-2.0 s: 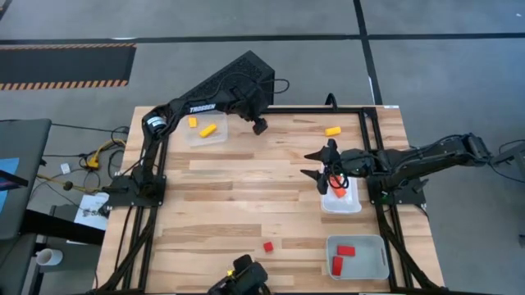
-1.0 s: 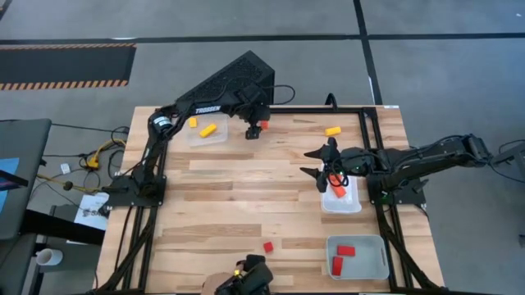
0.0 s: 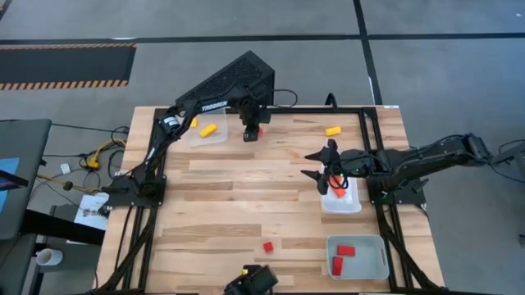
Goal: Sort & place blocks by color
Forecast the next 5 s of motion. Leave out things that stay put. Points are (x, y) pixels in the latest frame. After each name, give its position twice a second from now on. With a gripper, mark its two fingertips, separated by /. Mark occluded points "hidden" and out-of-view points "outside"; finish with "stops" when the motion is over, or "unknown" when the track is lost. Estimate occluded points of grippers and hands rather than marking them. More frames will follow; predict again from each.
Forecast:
orange cube: (259, 132) (276, 147) (276, 158) (275, 171) (273, 177) (273, 181) (274, 183) (275, 182) (274, 183) (277, 184) (293, 188)
robot's left gripper: (257, 131)/(256, 134) (275, 144)/(273, 149) (283, 162)/(282, 167) (274, 168)/(274, 174) (271, 176)/(272, 182) (272, 177)/(272, 183) (273, 180)/(274, 185) (274, 180)/(274, 186) (273, 180)/(274, 186) (272, 175)/(273, 186) (261, 164)/(265, 182)
robot's right gripper: (301, 171)/(305, 157) (305, 176)/(309, 162) (307, 181)/(311, 167) (301, 173)/(306, 159) (285, 184)/(285, 171) (284, 180)/(281, 171) (282, 182)/(275, 176) (272, 188)/(264, 182) (273, 188)/(266, 183) (273, 185)/(268, 182) (292, 191)/(286, 189)

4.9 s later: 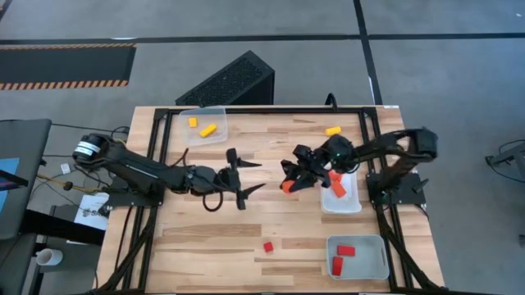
orange cube: (288, 186) (312, 194) (334, 228) (345, 247) (343, 211) hidden hidden hidden hidden (346, 182) (346, 182)
robot's left gripper: (262, 165)/(266, 182) (261, 166)/(264, 183) (262, 160)/(265, 177) (267, 171)/(266, 190) (251, 175)/(249, 195) (240, 181)/(236, 200) (244, 186)/(241, 205) (245, 186)/(243, 204) (253, 202)/(253, 219) (265, 224)/(266, 241) (269, 230)/(271, 246)
robot's right gripper: (289, 189)/(283, 187) (307, 200)/(305, 195) (333, 236)/(332, 230) (344, 257)/(344, 250) (336, 221)/(338, 214) (341, 185)/(346, 179) (340, 183)/(345, 177) (340, 189)/(347, 179) (337, 186)/(344, 176) (332, 187)/(336, 176) (332, 187)/(336, 176)

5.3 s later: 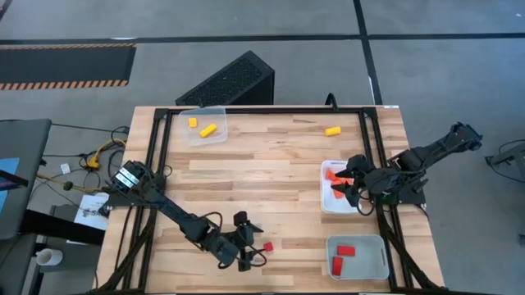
red cube: (268, 247) (268, 247) (268, 247) (267, 246) (266, 245) (272, 233) (283, 214) (286, 205) (288, 204) (298, 205) (327, 226)
robot's left gripper: (264, 231)/(266, 248) (263, 233)/(264, 250) (266, 236)/(266, 253) (270, 239)/(271, 255) (267, 237)/(269, 251) (274, 229)/(275, 235) (289, 207)/(291, 213) (288, 198)/(289, 204) (289, 199)/(290, 205) (286, 201)/(288, 213) (272, 197)/(274, 216)
robot's right gripper: (332, 187)/(336, 175) (331, 187)/(335, 176) (329, 190)/(334, 178) (330, 192)/(333, 181) (329, 192)/(333, 180) (323, 192)/(327, 181) (301, 204)/(305, 194) (286, 207)/(291, 197) (278, 209)/(281, 202) (288, 211)/(288, 207) (322, 235)/(321, 229)

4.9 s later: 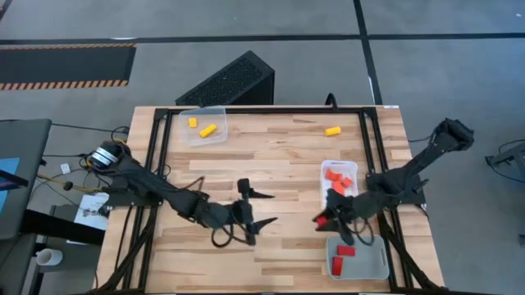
red cube: (322, 220) (347, 247) hidden hidden hidden hidden (363, 269) stops
red rectangular block: (337, 265) (337, 265) (333, 261) (330, 251) stops
robot's left gripper: (275, 196)/(278, 216) (254, 187)/(255, 203) (253, 187)/(254, 203) (254, 185)/(255, 200) (259, 161)/(261, 175) (258, 142)/(261, 153) (255, 129)/(259, 140) (257, 126)/(262, 137) stops
robot's right gripper: (315, 228)/(313, 222) (343, 255)/(343, 249) (354, 268)/(357, 259) (359, 271)/(363, 258) (342, 251)/(340, 238) (320, 197)/(319, 182) (321, 171)/(323, 158) (325, 158)/(330, 146) (327, 156)/(333, 145) (332, 140)/(342, 132) (331, 135)/(342, 130)

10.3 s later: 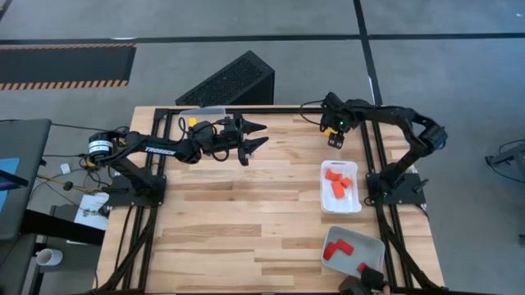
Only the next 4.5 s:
yellow cylinder block: (331, 131) hidden hidden (326, 134) (328, 132) (331, 136) (325, 139) (314, 138) (302, 138) (294, 144)
robot's left gripper: (266, 127)/(268, 137) (267, 127)/(268, 138) (267, 128)/(268, 138) (267, 129)/(268, 139) (269, 131)/(270, 142) (269, 131)/(270, 142) (269, 132)/(270, 142) (268, 133)/(268, 144) (270, 136)/(271, 146) (289, 146)/(290, 159)
robot's right gripper: (334, 138)/(339, 126) (333, 136)/(337, 125) (332, 138)/(336, 126) (328, 141)/(331, 129) (323, 137)/(329, 127) (327, 141)/(334, 132) (331, 148)/(334, 141) (320, 144)/(323, 140) (298, 129)/(299, 125) (291, 148)/(292, 144)

